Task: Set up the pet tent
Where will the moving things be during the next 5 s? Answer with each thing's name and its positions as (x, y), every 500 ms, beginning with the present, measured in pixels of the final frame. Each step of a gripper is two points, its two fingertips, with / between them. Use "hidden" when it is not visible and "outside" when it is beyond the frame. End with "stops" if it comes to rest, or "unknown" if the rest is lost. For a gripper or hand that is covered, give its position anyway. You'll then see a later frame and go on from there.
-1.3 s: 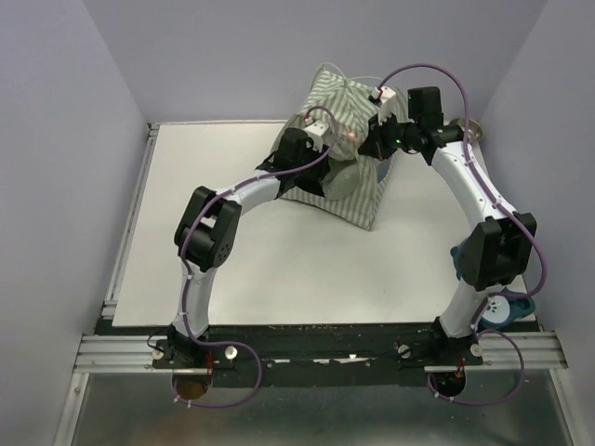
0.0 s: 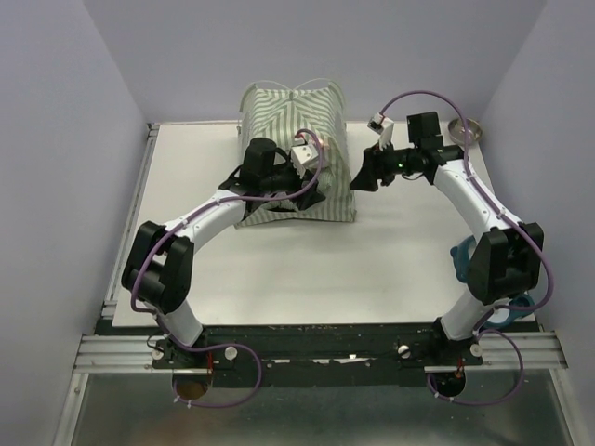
green striped pet tent: (297, 154) (297, 152) (297, 149) (292, 149) (284, 153) (286, 157) stops
steel pet bowl: (465, 131) (465, 131) (465, 131) (465, 131) (465, 131) (465, 131) hidden (465, 131) hidden (477, 129) (464, 128)
robot's left gripper: (315, 177)/(325, 197) (325, 178)/(325, 178) (324, 173)/(335, 189) (287, 166)/(302, 189) (303, 186)/(307, 214) (315, 225)/(307, 254) (223, 142)/(252, 166) (209, 156)/(240, 168) (207, 165)/(237, 178) stops
robot's right gripper: (350, 186)/(360, 178) (345, 180)/(345, 180) (344, 176)/(344, 176) (344, 176)/(344, 176) (344, 177)/(344, 177) (343, 174)/(348, 172) (392, 134)/(414, 127) (440, 132)/(464, 118) (444, 150)/(462, 134) (462, 139)/(462, 139) (452, 146)/(452, 146)

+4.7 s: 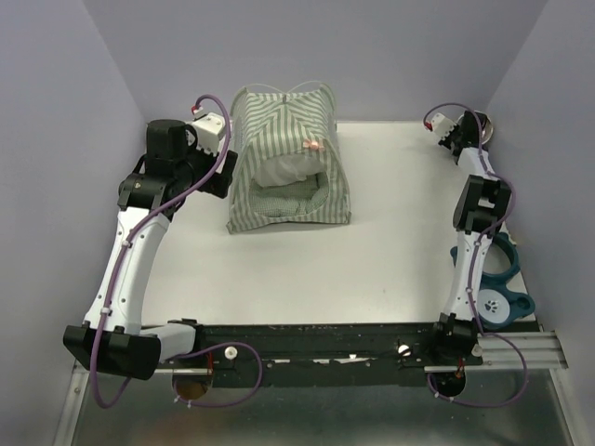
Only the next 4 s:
steel pet bowl: (477, 129) (458, 134) (451, 155) hidden hidden hidden hidden (493, 219) (493, 219)
teal double bowl holder: (492, 282) (492, 282) (492, 282) (492, 282) (492, 282) (496, 268) (491, 241) stops
robot's left gripper: (200, 164)/(231, 179) (207, 164)/(237, 179) (222, 157)/(250, 172) (232, 157)/(258, 171) (231, 148)/(257, 164) (229, 152)/(256, 166) (225, 151)/(253, 166) (214, 136)/(244, 150) (192, 180)/(222, 185)
robot's right gripper: (460, 143)/(460, 143) (449, 138)/(449, 138) (450, 191)/(450, 191) (467, 259)/(467, 259) (473, 259)/(473, 259) (481, 253)/(481, 253) (476, 230)/(492, 216) (460, 185)/(487, 169) (393, 182)/(417, 169)

